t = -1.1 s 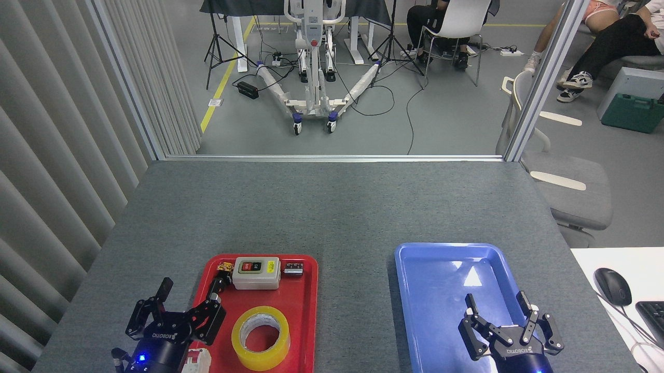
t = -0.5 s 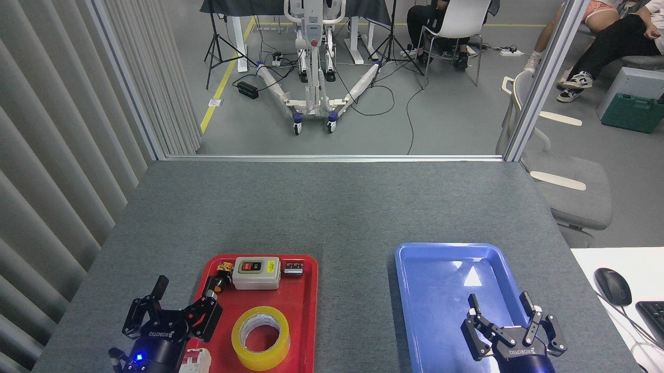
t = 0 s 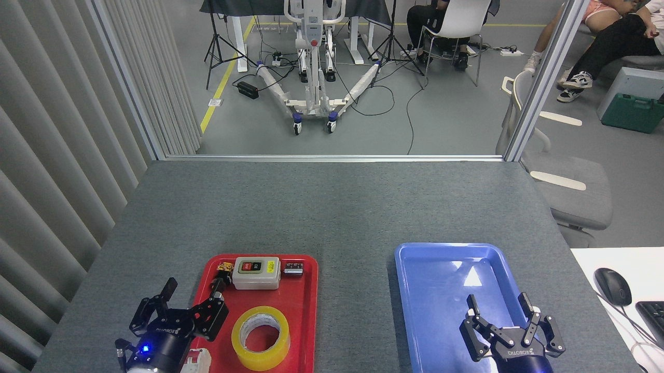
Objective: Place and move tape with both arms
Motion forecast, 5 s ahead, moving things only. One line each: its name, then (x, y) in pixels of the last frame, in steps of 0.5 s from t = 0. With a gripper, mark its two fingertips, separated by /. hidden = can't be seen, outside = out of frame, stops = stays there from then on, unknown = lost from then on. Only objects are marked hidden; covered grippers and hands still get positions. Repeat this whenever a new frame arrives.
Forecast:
yellow tape roll: (260, 338) (260, 338) (260, 338) (260, 338) (260, 338) (263, 336) (288, 327) (359, 316) (372, 321) (380, 328) (394, 332)
robot's left gripper: (179, 277)/(222, 279) (199, 277)/(240, 283) (229, 283)/(266, 297) (233, 289)/(267, 305) (230, 303)/(263, 319) (233, 334)/(233, 334) (283, 302)/(283, 302) (355, 304)/(355, 304) (365, 309)/(365, 309) (374, 312)/(374, 312) (365, 307)/(379, 327)
robot's right gripper: (517, 294)/(470, 297) (520, 294)/(473, 296) (524, 294)/(476, 296) (528, 294)/(480, 296) (526, 294)/(478, 297) (524, 296)/(476, 298) (523, 296)/(476, 299) (490, 305)/(451, 330) (440, 317)/(406, 351) (404, 328)/(373, 367) (370, 345)/(366, 350)

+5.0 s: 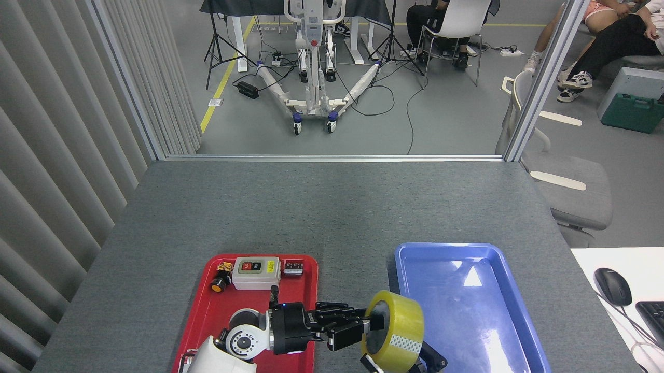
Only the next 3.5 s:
yellow tape roll: (393, 332) (417, 335) (470, 326) (496, 317) (472, 317) stops
robot's left gripper: (365, 308)/(380, 328) (306, 272)/(320, 281) (210, 279)/(241, 283) (178, 276)/(220, 277) (179, 279)/(222, 281) stops
robot's right gripper: (370, 345)/(365, 351) (385, 346)/(384, 346) (449, 333)/(449, 333) (495, 317)/(455, 332) (497, 314)/(457, 326) (532, 292)/(485, 296) (538, 295)/(491, 295) unknown

